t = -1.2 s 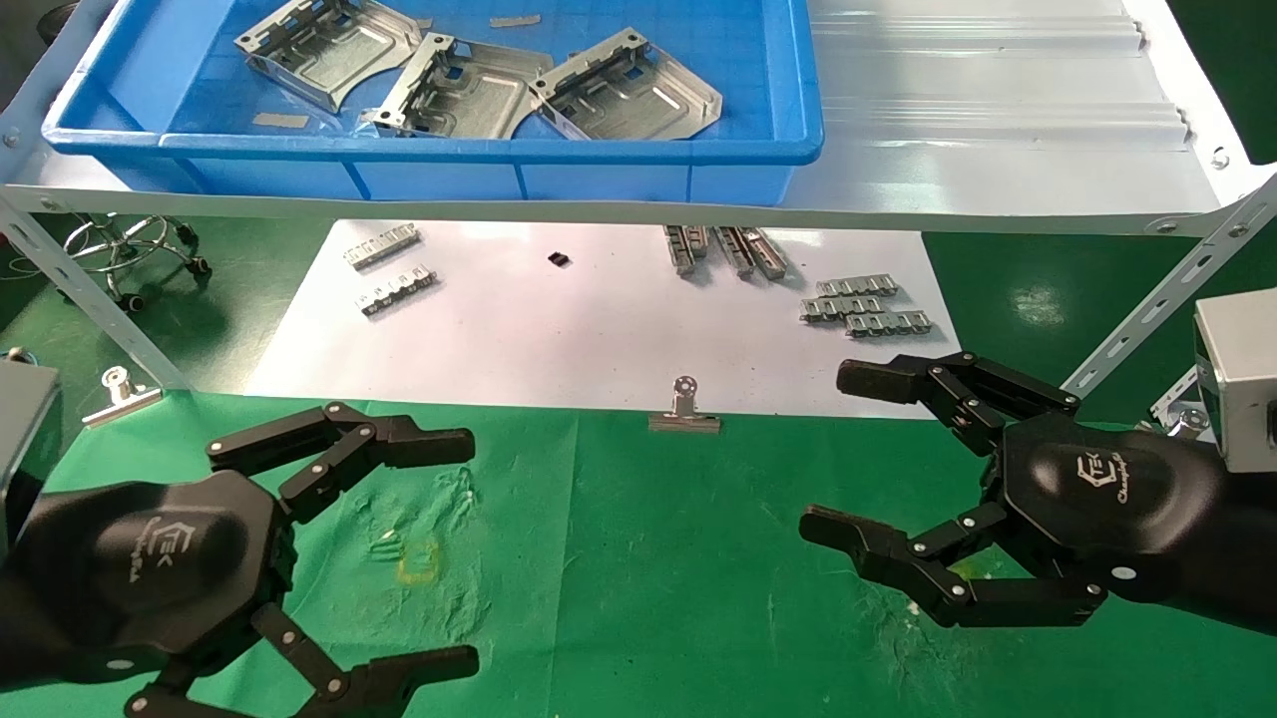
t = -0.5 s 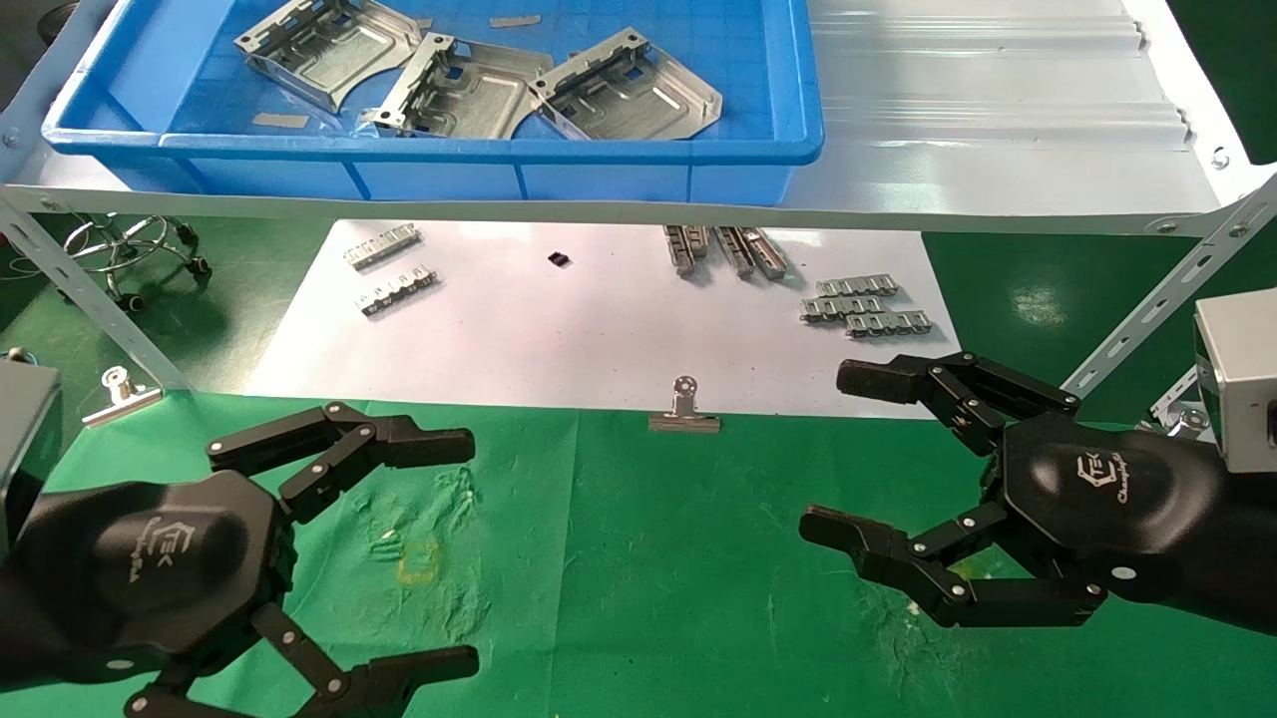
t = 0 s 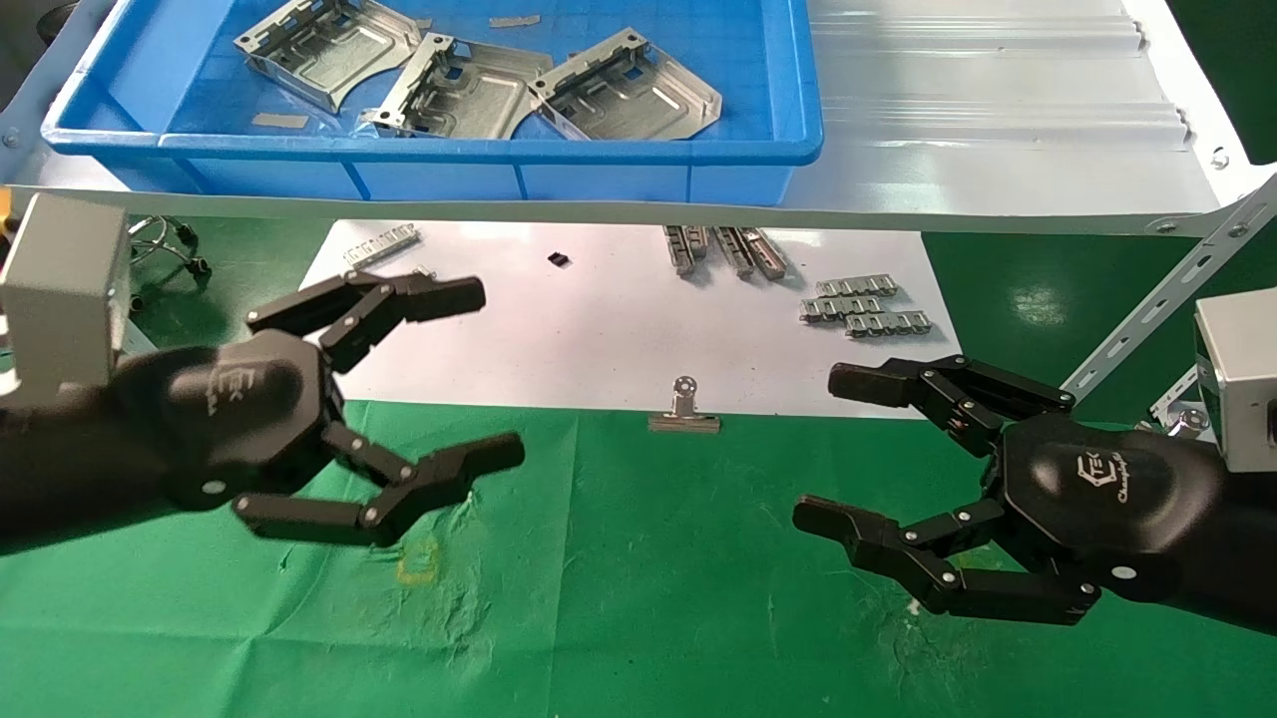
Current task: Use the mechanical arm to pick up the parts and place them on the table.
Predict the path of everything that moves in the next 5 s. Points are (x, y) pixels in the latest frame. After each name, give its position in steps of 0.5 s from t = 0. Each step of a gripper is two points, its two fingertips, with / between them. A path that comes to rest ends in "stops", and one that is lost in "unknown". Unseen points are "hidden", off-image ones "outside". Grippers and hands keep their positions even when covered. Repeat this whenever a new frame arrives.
stamped metal bracket plate: (463, 94) (463, 94) (463, 94) (463, 94) (460, 89) (448, 67) (436, 44) (440, 92) (439, 211) (411, 466) (406, 555)
robot's left gripper: (476, 454)/(451, 325) (476, 180)/(423, 101) (452, 96)/(393, 37) (455, 88)/(395, 39) (459, 102)/(407, 63) (446, 100)/(419, 78) (414, 38)/(404, 30) outside (421, 154)/(416, 137) (409, 430)/(410, 414) (419, 523)/(421, 509)
robot's right gripper: (753, 510)/(783, 378) (743, 484)/(765, 392) (738, 451)/(747, 416) (740, 436)/(742, 428) stops

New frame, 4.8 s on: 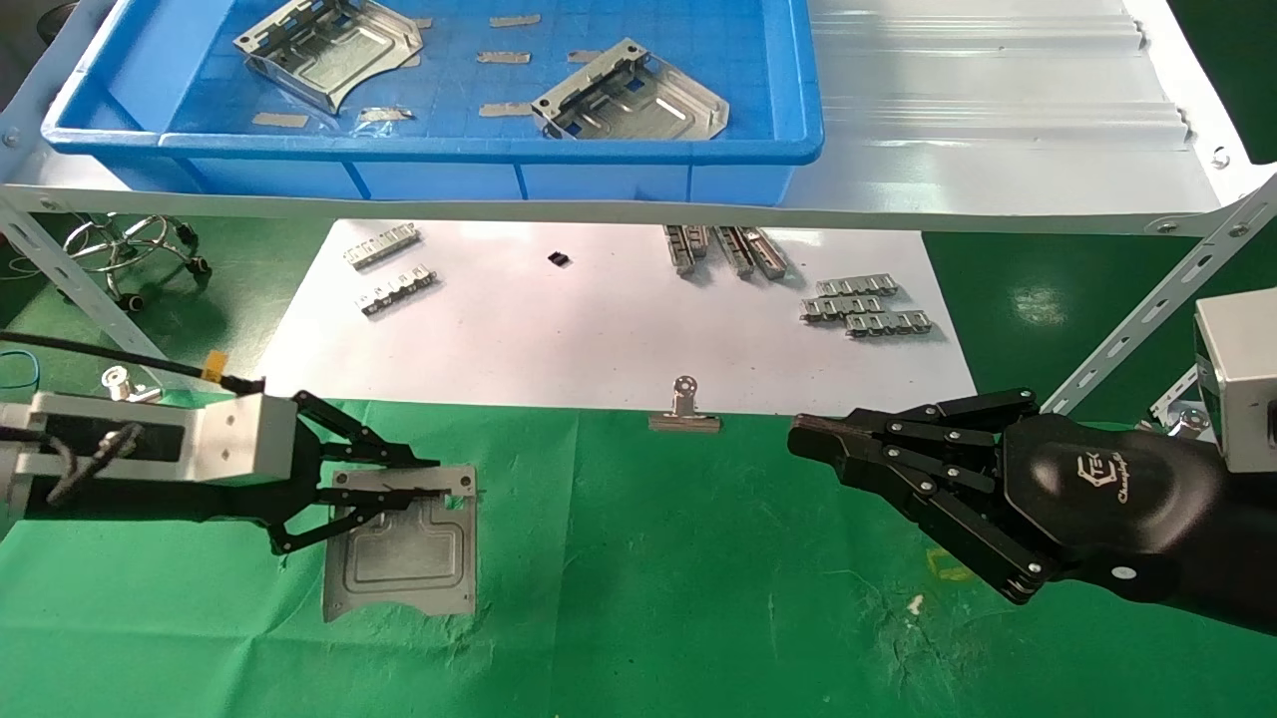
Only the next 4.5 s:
stamped metal bracket plate: (401, 543) (413, 574) stops
robot's left gripper: (412, 498)/(413, 484) (422, 541)/(424, 527) (426, 547)/(428, 533) (430, 551)/(434, 517) (437, 581)/(443, 502) (449, 587)/(450, 474) (451, 597)/(450, 466) (440, 635)/(442, 478) (426, 686)/(435, 500) (427, 680)/(436, 498)
robot's right gripper: (740, 436)/(742, 429) (740, 436)/(742, 429) (740, 436)/(742, 429) (740, 436)/(742, 429) (740, 437)/(742, 428) (738, 455)/(749, 412) (745, 490)/(769, 388) (754, 512)/(784, 377) stops

